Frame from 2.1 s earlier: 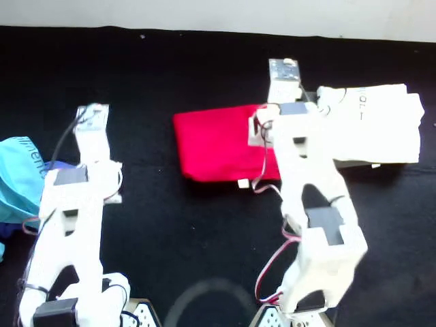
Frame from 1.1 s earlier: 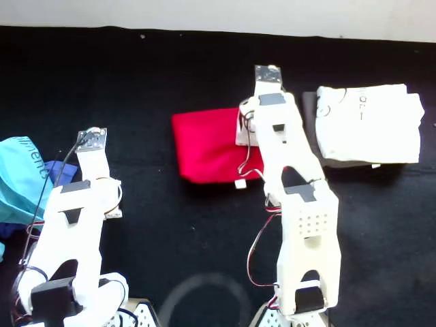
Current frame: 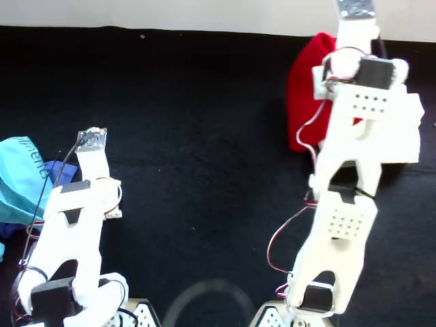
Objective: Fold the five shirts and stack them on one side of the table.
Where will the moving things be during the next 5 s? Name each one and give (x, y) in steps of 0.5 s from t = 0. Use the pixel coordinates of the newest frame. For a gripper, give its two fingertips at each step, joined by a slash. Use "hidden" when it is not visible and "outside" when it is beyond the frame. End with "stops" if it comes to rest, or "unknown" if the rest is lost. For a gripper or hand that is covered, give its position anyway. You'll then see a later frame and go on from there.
red folded shirt: (327, 99) (354, 106) (360, 121) (361, 123) stops
turquoise printed shirt: (15, 185) (15, 185) (15, 185) (15, 185) (15, 185) (15, 185) (15, 185) (15, 185) (15, 185) (15, 185) (65, 173)
left gripper: (104, 194)/(97, 195) (104, 194)/(97, 195) (104, 194)/(97, 195) (104, 194)/(97, 195) (104, 194)/(97, 195) (104, 194)/(97, 195) (89, 189)/(80, 191) (65, 181)/(51, 185) (29, 199)/(3, 206) (35, 196)/(23, 199) (85, 152)/(76, 153)
right gripper: (338, 49)/(345, 50) (379, 57)/(386, 59) (396, 94)/(403, 96) (403, 102)/(409, 105) (405, 107)/(412, 109) (405, 110)/(417, 115) (404, 106)/(421, 113) (403, 96)/(422, 103) (400, 84)/(418, 91) (329, 117)/(350, 116) (311, 149)/(331, 147)

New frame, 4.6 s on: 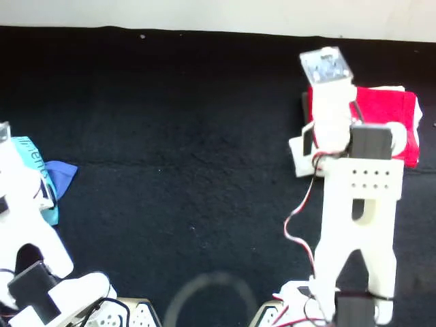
turquoise printed shirt: (15, 185) (78, 170) (141, 155) (195, 145) (192, 170) (183, 177) (181, 177) (175, 178) (172, 179) (163, 174) (166, 168)
left gripper: (36, 196)/(27, 198) (97, 141)/(89, 142) (158, 86)/(150, 86) (204, 47)/(197, 45) (146, 139)/(140, 137) (109, 194)/(103, 193) (103, 202)/(97, 202) (82, 208)/(76, 209) (72, 212)/(66, 213) (56, 200)/(50, 201) (59, 190)/(53, 191)
right gripper: (315, 123)/(337, 121) (310, 156)/(330, 154) (304, 188)/(324, 186) (300, 214)/(319, 212) (299, 191)/(322, 190) (285, 155)/(310, 153) (257, 144)/(281, 140) (245, 145)/(257, 142) (242, 140)/(249, 138) (250, 124)/(257, 122) (267, 112)/(274, 110)

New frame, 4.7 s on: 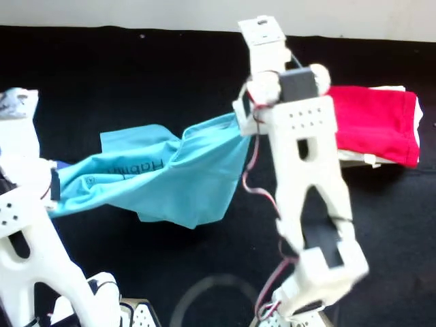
turquoise printed shirt: (157, 170) (171, 167) (186, 164) (201, 161) (206, 172) (206, 173) stops
left gripper: (46, 191)/(40, 192) (68, 190)/(62, 191) (89, 188)/(83, 189) (111, 187)/(105, 187) (121, 207)/(114, 207) (110, 212)/(95, 210) (98, 217)/(76, 213) (108, 215)/(86, 207) (114, 209)/(98, 201) (107, 183)/(101, 180) (94, 173)/(87, 171)
right gripper: (255, 116)/(262, 114) (275, 110)/(282, 108) (295, 104)/(302, 102) (314, 97)/(322, 95) (308, 160)/(315, 158) (315, 163)/(322, 161) (322, 166)/(329, 165) (327, 166)/(334, 166) (330, 166)/(337, 166) (328, 177)/(335, 177) (331, 199)/(338, 200)

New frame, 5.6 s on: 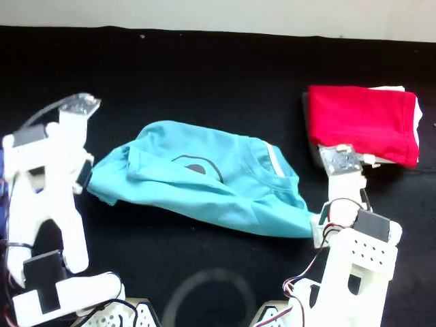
turquoise printed shirt: (206, 179) (204, 183) (204, 183) (204, 183) (204, 183) (204, 185) (204, 186) (204, 186) (204, 183) (201, 164) (211, 137)
left gripper: (82, 189)/(62, 179) (133, 185)/(106, 170) (141, 181)/(116, 170) (141, 175)/(130, 170) (140, 172)/(134, 170) (131, 211)/(126, 208) (133, 233)/(113, 219) (135, 228)/(126, 223) (128, 214)/(123, 211) (114, 159)/(108, 157) (94, 119)/(87, 117)
right gripper: (327, 218)/(338, 219) (315, 224)/(338, 223) (315, 224)/(338, 223) (317, 223)/(332, 222) (321, 219)/(328, 218) (322, 219)/(329, 218) (322, 219)/(329, 218) (322, 219)/(329, 218) (329, 204)/(336, 204) (336, 147)/(344, 147) (354, 79)/(363, 79)

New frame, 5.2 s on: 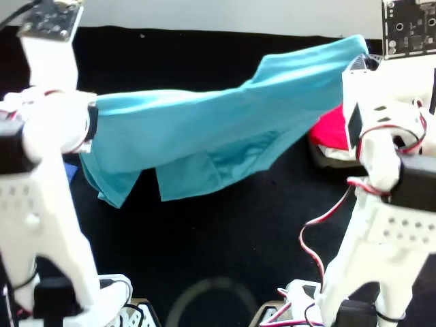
turquoise printed shirt: (217, 127) (221, 132) (227, 139) (235, 133) (240, 132) (252, 157) (261, 180) (244, 166) (224, 149) (212, 146) (212, 157)
left gripper: (87, 111)/(80, 110) (84, 121)/(77, 120) (78, 130)/(71, 129) (62, 119)/(50, 117) (43, 128)/(24, 125) (29, 152)/(6, 149) (40, 162)/(20, 159) (68, 146)/(55, 143) (87, 113)/(81, 112) (96, 92)/(90, 92) (106, 111)/(100, 110)
right gripper: (363, 55)/(373, 56) (361, 67)/(370, 68) (364, 74)/(373, 74) (394, 25)/(405, 24) (422, 8)/(428, 7) (435, 86)/(435, 87) (435, 137)/(435, 138) (401, 41)/(405, 40) (324, 5)/(332, 4) (296, 9)/(303, 7) (282, 42)/(289, 39)

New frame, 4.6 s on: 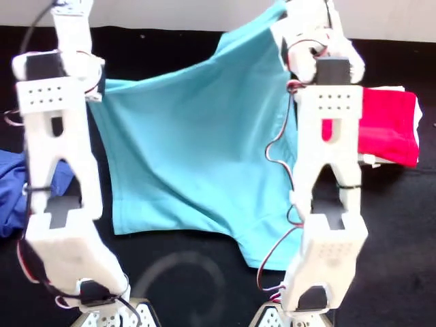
turquoise printed shirt: (210, 146) (213, 161) (215, 172) (215, 176) (215, 179) (217, 180) (218, 184) (218, 186) stops
left gripper: (97, 90)/(91, 90) (109, 118)/(103, 117) (119, 139)/(113, 138) (123, 152)/(117, 150) (129, 186)/(123, 184) (135, 196)/(123, 193) (138, 184)/(117, 181) (146, 197)/(120, 193) (144, 202)/(120, 199) (134, 198)/(117, 195) (125, 194)/(114, 191)
right gripper: (288, 12)/(296, 9) (279, 53)/(286, 51) (274, 86)/(280, 84) (276, 96)/(283, 94) (281, 98)/(287, 96) (290, 92)/(297, 90) (289, 124)/(296, 122) (289, 142)/(296, 140) (289, 142)/(296, 140) (293, 149)/(300, 147) (297, 156)/(305, 154)

